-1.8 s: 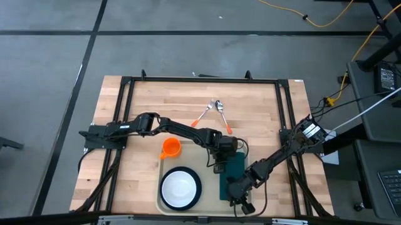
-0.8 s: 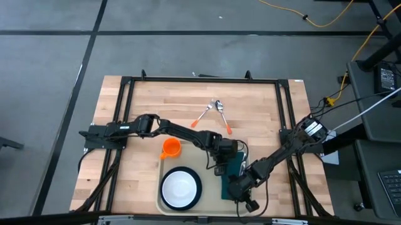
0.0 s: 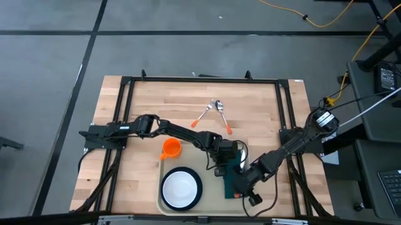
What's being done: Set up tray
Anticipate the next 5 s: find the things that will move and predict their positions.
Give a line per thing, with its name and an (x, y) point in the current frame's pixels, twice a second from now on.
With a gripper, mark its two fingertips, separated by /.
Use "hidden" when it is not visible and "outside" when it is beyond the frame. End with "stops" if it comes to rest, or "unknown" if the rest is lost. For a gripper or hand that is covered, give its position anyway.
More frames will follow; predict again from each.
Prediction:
robot's left gripper: (226, 166)/(226, 166) (228, 161)/(228, 162) (231, 150)/(231, 155) (231, 143)/(233, 149) (227, 150)/(227, 150) (224, 159)/(224, 159) (228, 156)/(228, 156) (231, 155)/(231, 155) (232, 157)/(232, 157) (234, 153)/(234, 153) (236, 153)/(236, 153)
robot's right gripper: (237, 194)/(237, 194) (240, 184)/(240, 184) (250, 160)/(251, 159) (245, 155)/(246, 150) (252, 143)/(252, 138) (265, 134)/(264, 134) stops

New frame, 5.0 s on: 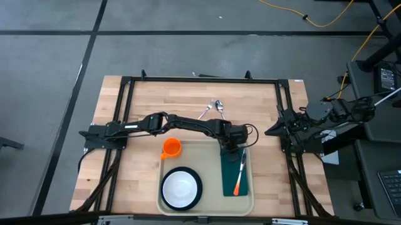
robot's left gripper: (236, 153)/(236, 153) (243, 154)/(243, 154) (241, 154)/(241, 154) (241, 141)/(241, 141) (239, 121)/(239, 121) (229, 109)/(229, 109) (214, 84)/(214, 84) (214, 86)/(214, 86) (210, 84)/(210, 84) (204, 79)/(204, 80) (202, 81)/(202, 81)
robot's right gripper: (265, 135)/(264, 134) (265, 136)/(264, 135) (258, 157)/(257, 157) (255, 158)/(255, 157) (244, 137)/(245, 136) (240, 127)/(241, 126) (237, 121)/(238, 119) (227, 113)/(231, 109) (215, 111)/(220, 106) (215, 111)/(220, 105) (223, 114)/(228, 109)

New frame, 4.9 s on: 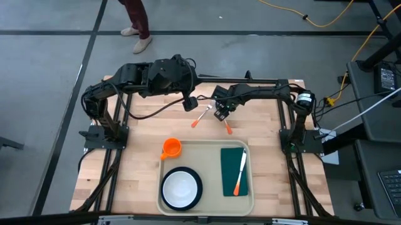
orange-handled spoon: (223, 116) (223, 116) (223, 117) (227, 118) (239, 127) (240, 144) (233, 157) (231, 167) (233, 170) stops
robot's left gripper: (202, 81)/(202, 81) (202, 81)/(202, 81) (202, 81)/(202, 81) (203, 83)/(203, 83) (200, 84)/(200, 84) (200, 85)/(200, 85) (197, 78)/(197, 78) (194, 70)/(194, 71) (195, 74)/(195, 74) stops
robot's right gripper: (224, 113)/(229, 108) (220, 113)/(226, 109) (220, 118)/(225, 114) (225, 118)/(225, 118) (236, 124)/(236, 123) (236, 141)/(237, 141) (230, 157)/(230, 157) (231, 163)/(231, 163) (233, 165)/(234, 166) stops

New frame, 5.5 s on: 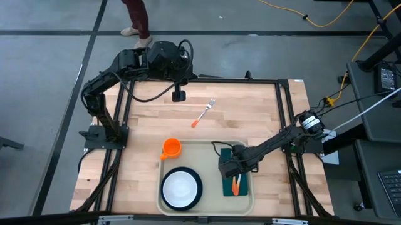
robot's right gripper: (234, 167)/(235, 167) (233, 167)/(235, 167) (230, 169)/(233, 169) (237, 167)/(241, 167) (236, 172)/(239, 172) (231, 180)/(232, 180) (234, 199)/(234, 199) (234, 197)/(234, 197) (235, 196)/(235, 196) (236, 196)/(237, 196) (239, 194)/(239, 194)

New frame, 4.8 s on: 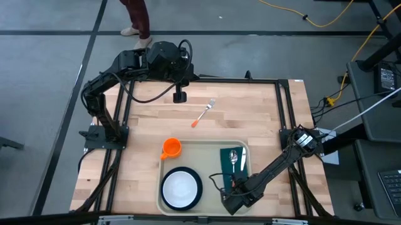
robot's left gripper: (199, 79)/(199, 79) (199, 79)/(199, 79) (199, 79)/(199, 79) (199, 79)/(199, 79) (199, 79)/(199, 79) (199, 79)/(199, 79) (199, 79)/(199, 79) (199, 79)/(199, 79) (199, 79)/(199, 79) (199, 77)/(199, 77) (183, 61)/(183, 61)
robot's right gripper: (238, 195)/(238, 195) (236, 195)/(236, 195) (236, 194)/(236, 194) (235, 194)/(235, 194) (240, 194)/(240, 194) (240, 194)/(241, 194) (236, 193)/(236, 193) (233, 192)/(233, 192) (235, 197)/(235, 197) (228, 163)/(230, 162) (216, 146)/(219, 144)

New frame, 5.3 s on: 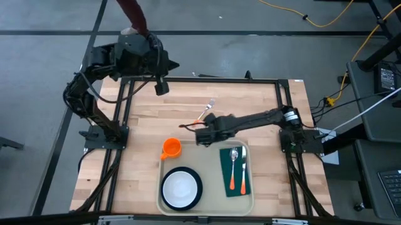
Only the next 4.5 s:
orange-handled fork: (204, 113) (204, 113) (204, 113) (204, 113) (204, 113) (204, 113) (208, 111) (212, 109) (224, 96) (227, 99)
robot's left gripper: (179, 65)/(179, 65) (189, 78)/(190, 79) (202, 107)/(203, 107) (212, 114)/(213, 119) (204, 107)/(208, 113) (202, 110)/(206, 116) (203, 113)/(205, 114) (213, 110)/(213, 110) (226, 92)/(226, 92) (229, 97)/(229, 98)
robot's right gripper: (214, 132)/(217, 130) (257, 115)/(261, 113) (261, 117)/(264, 115) (260, 114)/(263, 112) (258, 110)/(261, 106) (261, 110)/(263, 106) (261, 112)/(263, 108) (261, 112)/(263, 108) (244, 114)/(246, 110) (225, 118)/(226, 114)

